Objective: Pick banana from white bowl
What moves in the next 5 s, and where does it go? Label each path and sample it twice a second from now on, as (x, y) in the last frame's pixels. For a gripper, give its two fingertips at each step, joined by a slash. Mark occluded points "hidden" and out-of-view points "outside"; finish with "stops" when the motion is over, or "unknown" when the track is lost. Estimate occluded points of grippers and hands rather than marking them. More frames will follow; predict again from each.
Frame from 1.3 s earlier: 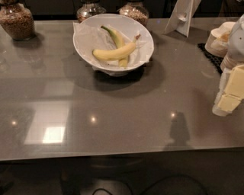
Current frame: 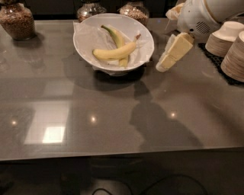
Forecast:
robot gripper with cream fingers: (160, 70)/(168, 15) (152, 64)/(159, 10) (144, 58)/(150, 6) (137, 56)/(136, 11) (130, 52)/(127, 22) (124, 48)/(122, 35) (123, 53)/(119, 38) (124, 58)/(118, 39) (125, 59)/(119, 41) (126, 60)/(120, 44) (126, 59)/(121, 46)

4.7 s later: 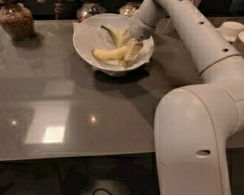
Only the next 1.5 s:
yellow banana with brown stem: (116, 53) (117, 51) (118, 48) (121, 35)
robot gripper with cream fingers: (127, 60)/(120, 45) (126, 58)/(122, 45) (127, 55)/(122, 42) (131, 43)/(127, 28)

